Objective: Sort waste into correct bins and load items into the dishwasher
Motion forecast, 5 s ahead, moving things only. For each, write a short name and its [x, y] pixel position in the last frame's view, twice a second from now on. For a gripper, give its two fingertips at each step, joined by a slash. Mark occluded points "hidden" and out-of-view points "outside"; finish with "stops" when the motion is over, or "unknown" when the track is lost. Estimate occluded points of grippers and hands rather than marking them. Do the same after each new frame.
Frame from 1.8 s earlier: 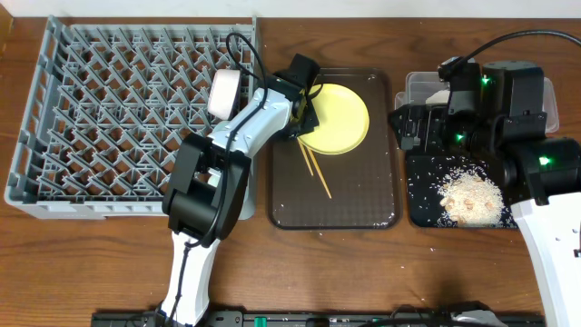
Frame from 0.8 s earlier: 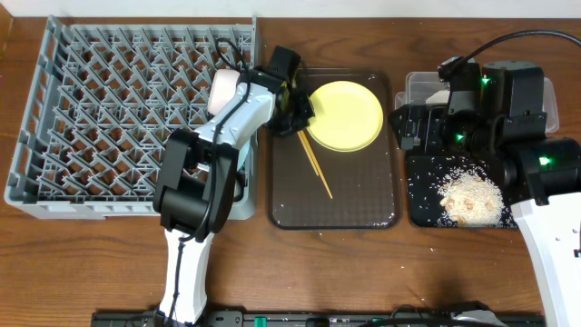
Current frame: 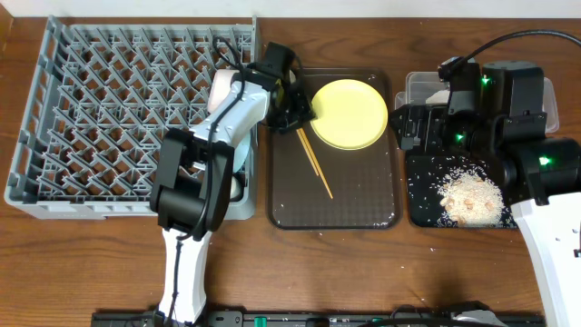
yellow plate: [349, 114] [349, 114] [349, 114] [349, 114] [353, 114] [356, 99] [354, 75] [329, 43] [270, 20] [205, 26] [165, 37]
robot's left gripper: [301, 123]/[316, 116] [304, 122]/[320, 115] [309, 122]/[325, 114] [313, 122]/[328, 113] [319, 123]/[322, 121] [325, 117]/[326, 117] [324, 109]/[325, 108] [302, 56]/[303, 56] [212, 39]/[213, 38] [156, 40]/[157, 39] [110, 39]/[112, 39]

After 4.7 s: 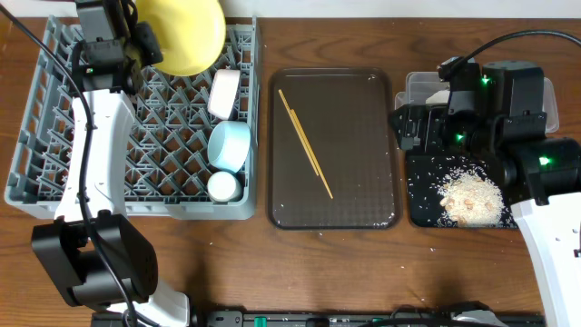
yellow plate: [179, 28] [162, 43] [171, 56] [180, 67] [182, 71] stops
robot's left gripper: [133, 36]/[135, 35] [105, 40]/[107, 39] [128, 40]/[129, 40] [129, 38]/[149, 40] [119, 42]/[159, 42] [154, 37]/[202, 32] [274, 107]/[311, 101] [297, 123]/[331, 117] stops

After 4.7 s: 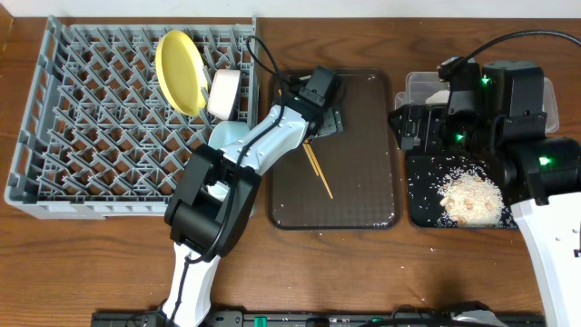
wooden chopstick: [312, 154] [316, 153] [319, 152] [325, 151] [322, 156] [291, 131] [258, 138] [224, 145] [200, 150] stops
robot's left gripper: [300, 126]/[333, 120] [302, 127]/[335, 121] [303, 130]/[334, 123] [319, 147]/[330, 145] [323, 151]/[324, 151] [278, 112]/[280, 112] [196, 111]/[198, 112] [176, 119]/[200, 122] [205, 100]/[234, 97] [274, 124]/[300, 120] [296, 142]/[316, 139]

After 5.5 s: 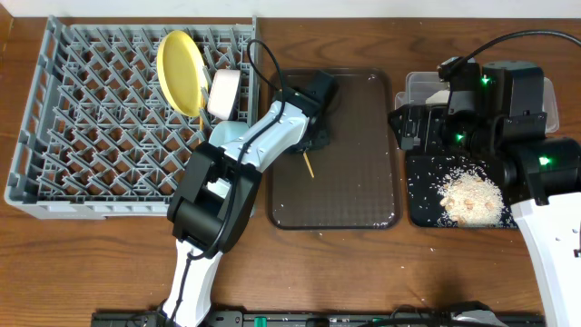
wooden chopstick: [297, 134] [298, 133] [288, 110] [240, 107] [199, 122] [198, 129] stops
robot's left gripper: [300, 143]/[312, 141] [302, 143]/[304, 142] [298, 133]/[300, 133] [219, 109]/[221, 109] [177, 123]/[187, 125] [171, 128]/[193, 132] [134, 148]/[183, 143] [119, 203]/[170, 181] [116, 185]/[168, 164] [95, 164]/[149, 150] [126, 183]/[172, 171]

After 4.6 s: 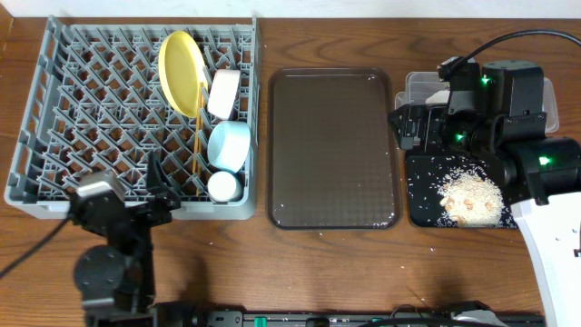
robot's left gripper: [101, 166]/[153, 153] [127, 185]/[172, 174] [132, 193]/[175, 182] stops
robot's right gripper: [391, 117]/[438, 114] [391, 116]/[438, 114] [391, 116]/[438, 114] [391, 116]/[438, 114] [391, 116]/[438, 114] [391, 117]/[438, 114] [392, 125]/[440, 117] [405, 132]/[457, 110] [411, 148]/[466, 122] [410, 171]/[464, 146] [401, 188]/[452, 165]

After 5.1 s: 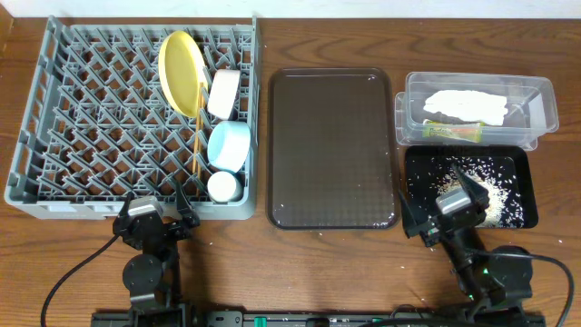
robot's right gripper: [399, 191]/[449, 167] [396, 198]/[445, 175] [398, 197]/[449, 174] [401, 193]/[455, 171] [402, 192]/[457, 171] [393, 200]/[441, 177] [391, 203]/[437, 180] stops

